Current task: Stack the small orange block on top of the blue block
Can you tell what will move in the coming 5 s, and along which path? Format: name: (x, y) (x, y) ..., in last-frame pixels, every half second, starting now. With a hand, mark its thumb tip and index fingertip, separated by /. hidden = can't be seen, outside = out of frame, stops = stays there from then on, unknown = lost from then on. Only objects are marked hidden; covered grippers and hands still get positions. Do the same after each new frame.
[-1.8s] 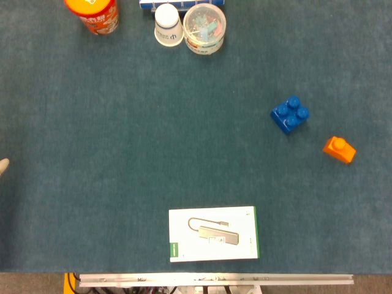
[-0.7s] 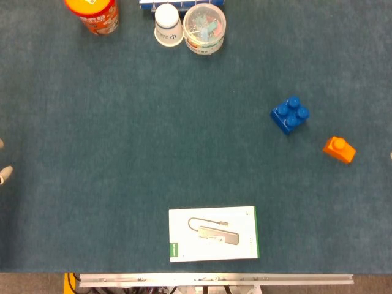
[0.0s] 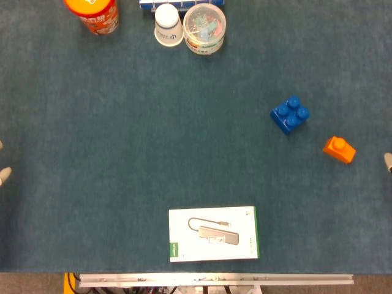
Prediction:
small orange block: (339, 150) (339, 150) (339, 150) (339, 150) (339, 150) (344, 146) (349, 143) (349, 143) (349, 143) (349, 142) (347, 140)
left robot hand: (9, 170)/(1, 146) (9, 170)/(1, 146) (1, 167)/(0, 143) outside outside outside outside outside outside outside outside
right robot hand: (386, 155)/(391, 124) (362, 159)/(367, 125) (346, 161)/(358, 103) (342, 159)/(353, 102) (337, 157)/(348, 100) (346, 154)/(357, 96) (360, 151)/(373, 93) (365, 153)/(368, 112) (351, 154)/(349, 123) (344, 151)/(341, 129) (343, 149)/(341, 130)

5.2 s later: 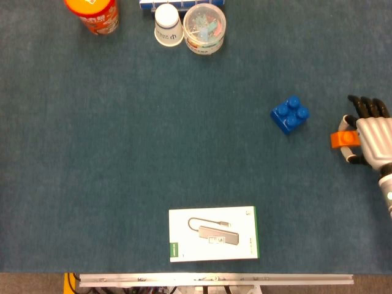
small orange block: (347, 139) (344, 119) (324, 100) (310, 92) (299, 95) (290, 101) (288, 104) (290, 103) stops
right robot hand: (343, 148)/(341, 130) (342, 129)/(337, 110) (325, 110)/(316, 91) (313, 102)/(302, 86) (302, 104)/(290, 90) (293, 110)/(281, 96) (290, 112)/(278, 98) (293, 111)/(280, 97) (294, 112)/(278, 94) (294, 113)/(271, 85) (319, 108)/(295, 71)

